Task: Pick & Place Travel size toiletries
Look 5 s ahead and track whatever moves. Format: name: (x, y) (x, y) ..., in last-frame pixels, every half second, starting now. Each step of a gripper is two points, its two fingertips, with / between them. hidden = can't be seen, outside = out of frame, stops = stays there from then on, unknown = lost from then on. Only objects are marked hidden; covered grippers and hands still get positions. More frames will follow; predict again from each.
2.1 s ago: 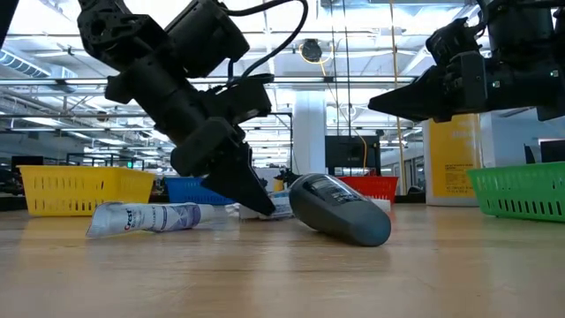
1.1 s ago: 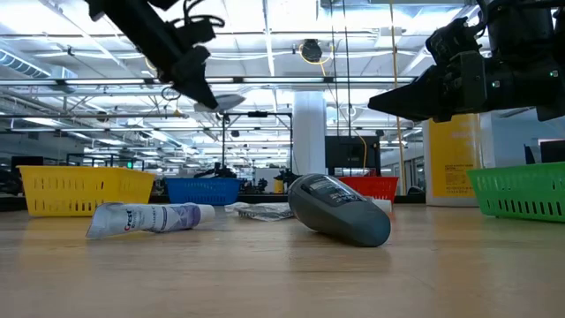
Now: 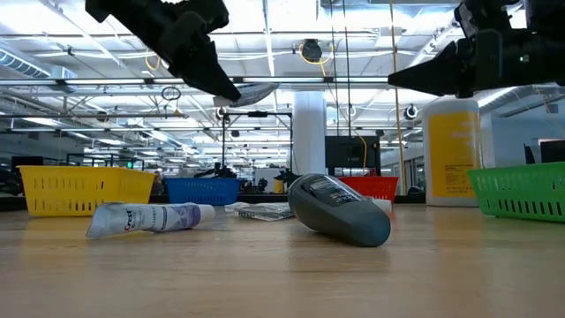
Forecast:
small white toothpaste tube: (246, 95) (256, 112) (285, 184) (287, 199) (303, 206) (313, 211) stops
round mirror in plastic wrap: hidden hidden hidden hidden hidden hidden hidden (342, 150) (319, 129) (306, 128) (281, 116)
robot's left gripper: (240, 98)/(240, 97) (249, 107)/(248, 105) (281, 188)/(281, 186) (272, 172)/(270, 160) (250, 144)/(256, 145) (242, 141)/(247, 142) (243, 141)/(246, 142) (243, 140)/(246, 141) (265, 107)/(274, 106) (276, 121)/(293, 108) (297, 121)/(304, 112)
robot's right gripper: (389, 77)/(389, 78) (389, 78)/(387, 80) (386, 82)/(384, 85) (368, 101)/(370, 105) (355, 146)/(362, 146) (358, 186)/(362, 184) (362, 190)/(362, 190) (346, 131)/(346, 131) (321, 118)/(321, 118) (313, 124)/(313, 124) (312, 124)/(312, 124)

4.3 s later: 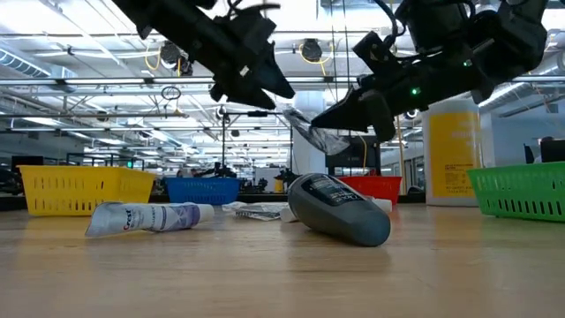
round mirror in plastic wrap: (316, 133) (291, 121) (266, 109) (216, 98) (93, 99) (83, 133) (92, 149) (101, 164) (100, 175) hidden hidden
robot's left gripper: (277, 107)/(293, 96) (291, 126)/(303, 110) (300, 116)/(301, 115) (202, 77)/(202, 76) (92, 81)/(92, 80) (89, 123)/(89, 123) (104, 145)/(104, 143) (120, 147)/(121, 145) (120, 154)/(125, 150) (133, 166)/(136, 165) (148, 129)/(158, 116)
robot's right gripper: (316, 123)/(316, 123) (312, 124)/(312, 124) (316, 129)/(316, 127) (334, 94)/(333, 88) stops

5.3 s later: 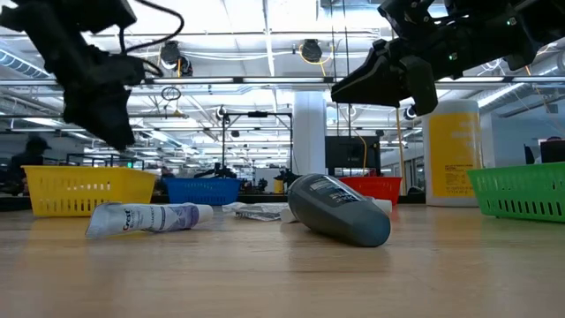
small white toiletry tube: (368, 207) (368, 207) (369, 207) (370, 206) (369, 204) (367, 201) (369, 201) (366, 201) (368, 201) (355, 169) hidden
robot's left gripper: (127, 150)/(135, 144) (210, 116)/(210, 115) (237, 140)/(238, 139) (242, 151)/(244, 150) stops
robot's right gripper: (335, 96)/(334, 91) (360, 159)/(357, 160) (371, 195)/(364, 192) (373, 199)/(370, 197) (368, 186)/(366, 185) (349, 140)/(350, 140) (358, 194)/(361, 193) (362, 179)/(371, 174) (369, 199)/(373, 196) (341, 157)/(343, 156) (361, 169)/(364, 169)

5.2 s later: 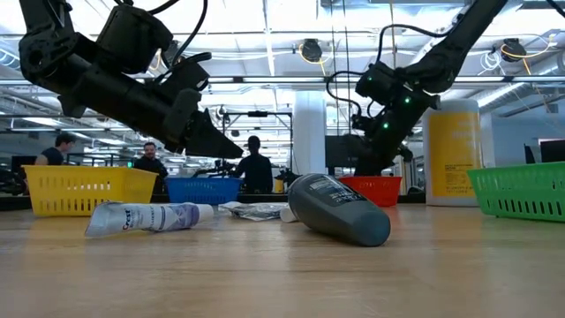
round mirror in plastic wrap: (257, 211) (257, 211) (257, 211) (257, 211) (257, 211) (257, 211) (261, 210) (265, 208) (248, 182) (246, 147) (249, 124)
robot's left gripper: (241, 154)/(243, 153) (241, 154)/(243, 153) (241, 154)/(243, 153) (241, 154)/(243, 153) (241, 154)/(243, 153) (240, 162)/(242, 159) (252, 206)/(268, 204) (266, 215)/(270, 213) (251, 170)/(252, 170) (246, 103)/(246, 103) (247, 95)/(247, 96)
robot's right gripper: (358, 174)/(361, 174) (355, 177)/(362, 177) (318, 122)/(323, 123) (313, 112)/(307, 115) (326, 140)/(325, 145) (323, 150)/(319, 155) (321, 149)/(317, 154) (322, 151)/(318, 155) (322, 150)/(317, 154) (296, 114)/(292, 124) (274, 112)/(273, 116)

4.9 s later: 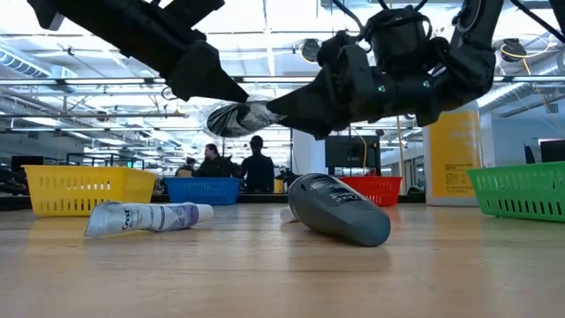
round mirror in plastic wrap: (245, 118) (267, 148) (266, 148) (265, 153) (230, 127) (170, 114) (109, 123) (96, 136) (87, 170) (87, 181) (87, 181)
yellow plastic basket: (88, 190) (88, 190) (88, 190) (88, 190) (88, 190) (82, 190) (72, 190) (72, 190) (69, 190) stops
robot's left gripper: (247, 95)/(247, 95) (243, 99)/(248, 103) (264, 98)/(272, 95) (277, 124)/(280, 125) (258, 104)/(258, 104) (142, 115)/(140, 116) (124, 104)/(123, 105) (117, 120)/(116, 123) (103, 153)/(103, 157) (96, 137)/(103, 141) (103, 155)/(104, 155)
robot's right gripper: (274, 108)/(272, 117) (292, 139)/(292, 138) (292, 139)/(292, 139) (294, 143)/(294, 143) (293, 132)/(292, 128) stops

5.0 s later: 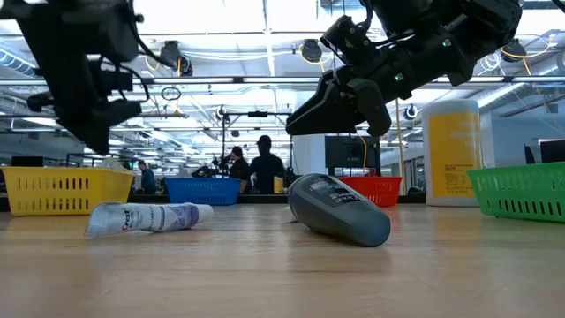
yellow plastic basket: (67, 190) (67, 190) (62, 190) (58, 191) (67, 190) (91, 191) stops
robot's left gripper: (103, 155)/(104, 155) (74, 184)/(75, 185) (98, 165)/(98, 165) (85, 189)/(86, 189) (102, 180)/(102, 180) (141, 169)/(141, 169) (161, 124)/(161, 124) (170, 113)/(170, 113) (170, 113)/(170, 113) (170, 113)/(171, 113) (174, 110)/(174, 109)
robot's right gripper: (292, 129)/(291, 124) (292, 129)/(291, 124) (292, 129)/(291, 124) (292, 129)/(292, 124) (292, 129)/(292, 125) (292, 129)/(292, 125) (293, 130)/(292, 125) (337, 129)/(336, 125) (344, 148)/(337, 153) (351, 119)/(318, 134) (366, 139)/(305, 146)

